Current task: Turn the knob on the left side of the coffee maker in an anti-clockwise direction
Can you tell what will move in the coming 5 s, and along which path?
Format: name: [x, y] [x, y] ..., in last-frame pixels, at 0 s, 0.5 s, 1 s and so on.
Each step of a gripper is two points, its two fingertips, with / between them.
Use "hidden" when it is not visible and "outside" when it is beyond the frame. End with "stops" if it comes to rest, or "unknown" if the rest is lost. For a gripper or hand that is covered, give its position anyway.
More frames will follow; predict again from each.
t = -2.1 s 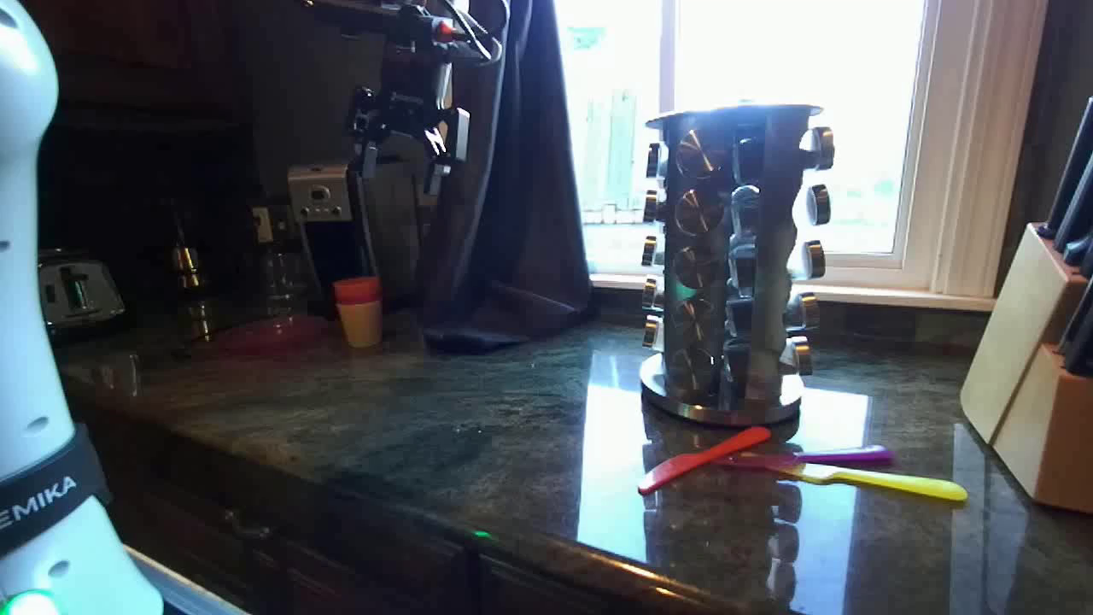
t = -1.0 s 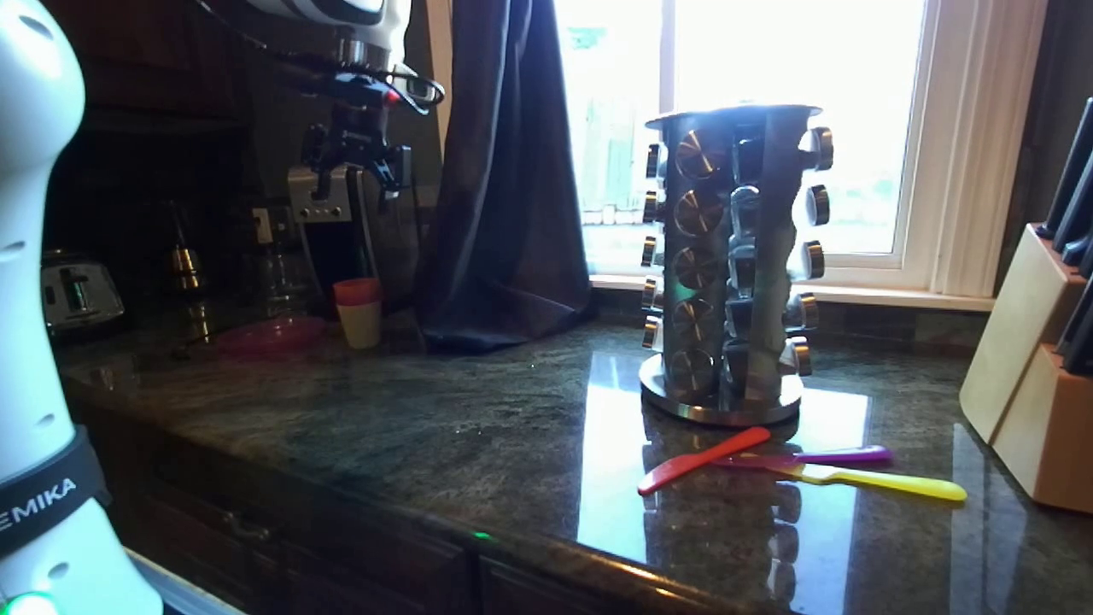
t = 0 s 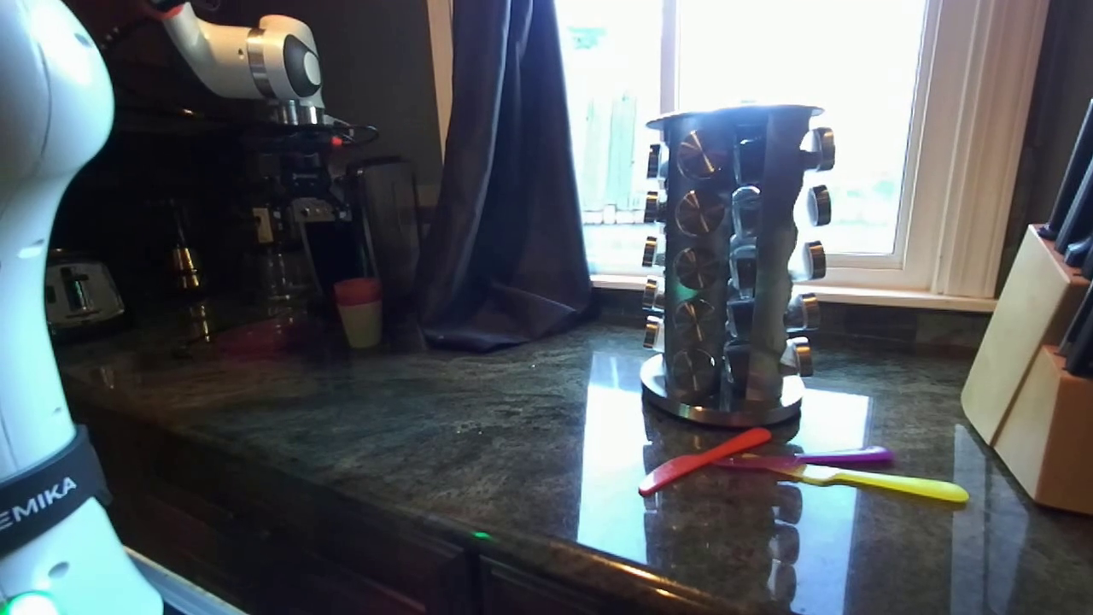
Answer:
black robot gripper: [285, 219]/[342, 222] [288, 217]/[345, 220] [268, 214]/[320, 210] [266, 209]/[310, 197] [281, 216]/[323, 201] [281, 211]/[320, 197] [278, 204]/[314, 191] stops

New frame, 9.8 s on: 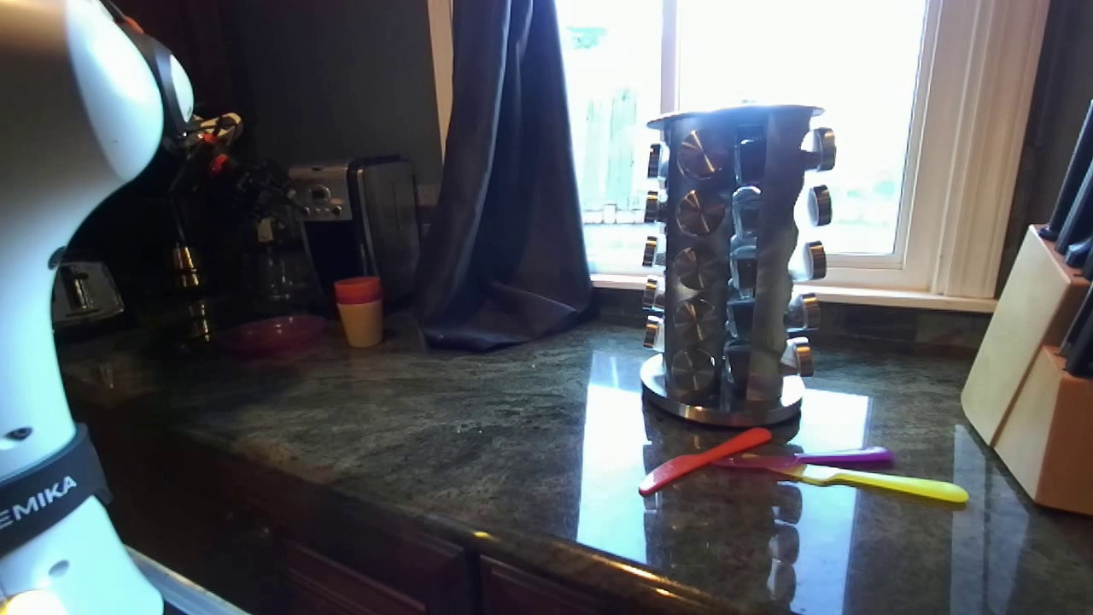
pink plastic plate: [275, 335] [275, 335] [275, 335] [275, 335] [275, 335] [275, 335] [275, 335] [275, 334] [274, 331] [266, 330] [244, 331]

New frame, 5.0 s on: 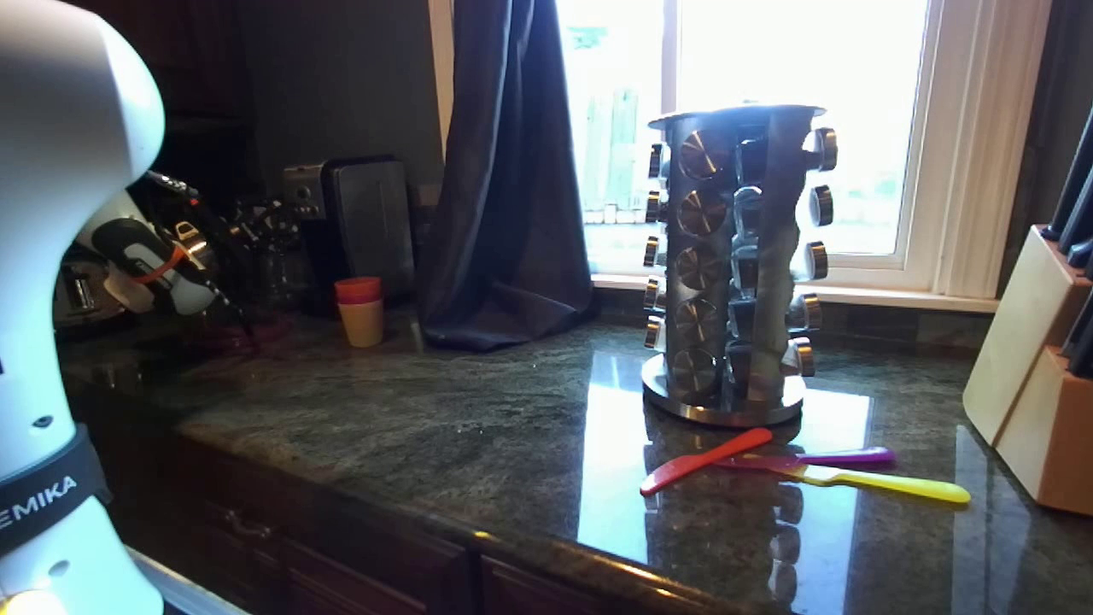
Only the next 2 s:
black robot gripper: [275, 219]/[295, 210] [279, 209]/[297, 199] [276, 200]/[292, 182] [271, 191]/[285, 164] [265, 182]/[278, 146]

